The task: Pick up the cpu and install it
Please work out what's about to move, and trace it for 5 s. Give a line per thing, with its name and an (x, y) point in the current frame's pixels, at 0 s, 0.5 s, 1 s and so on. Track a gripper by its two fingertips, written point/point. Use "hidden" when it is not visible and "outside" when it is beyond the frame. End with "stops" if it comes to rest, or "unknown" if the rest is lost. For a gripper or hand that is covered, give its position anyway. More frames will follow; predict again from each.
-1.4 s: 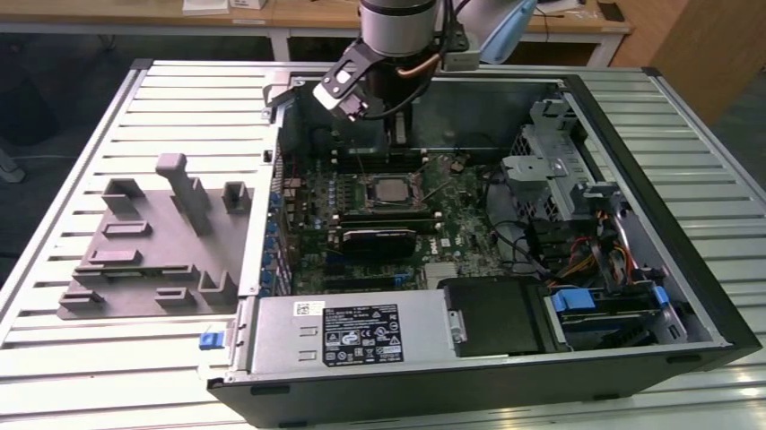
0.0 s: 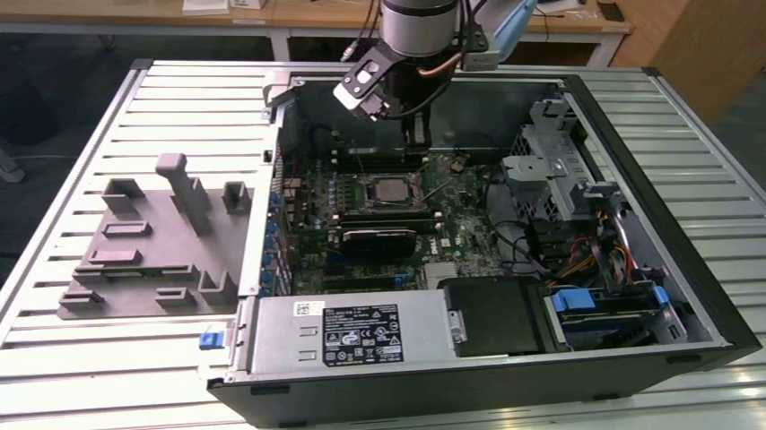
gripper: (411, 166)/(411, 165) (418, 165)/(418, 165) (425, 165)/(425, 165) (434, 165)/(434, 165) (445, 165)/(445, 164) (457, 164)/(456, 164) (463, 166)/(463, 165) (464, 170)/(464, 170) (462, 174)/(462, 173) stops

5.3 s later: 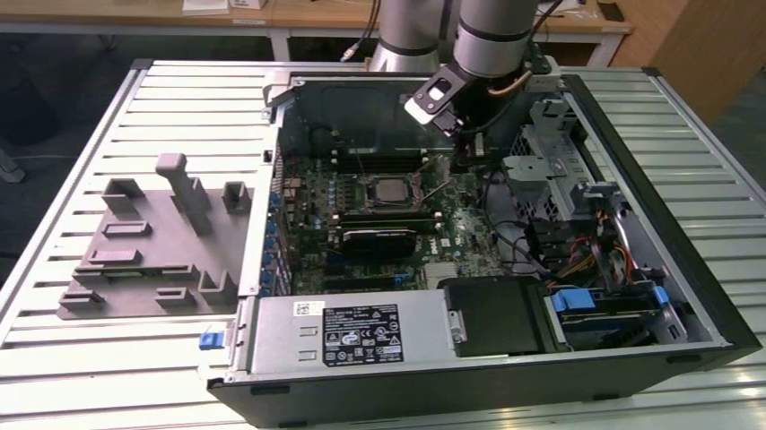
metal CPU socket lever: (436, 190) (434, 189) (432, 188) (427, 185) (423, 183) (421, 183) (419, 183) (417, 183) (415, 183) stops
metal CPU socket load plate: (418, 180) (418, 180) (417, 180) (416, 180) (414, 180) (409, 182) (403, 185) (398, 188) stops
gripper: (458, 176)/(458, 175) (453, 176)/(453, 175) (447, 176)/(447, 175) (439, 175)/(439, 175) (432, 175)/(432, 175) (426, 176)/(426, 175) (421, 176)/(421, 175) (416, 176)/(416, 176) (413, 178)/(413, 178) (409, 180)/(409, 180) (405, 183)/(405, 182)

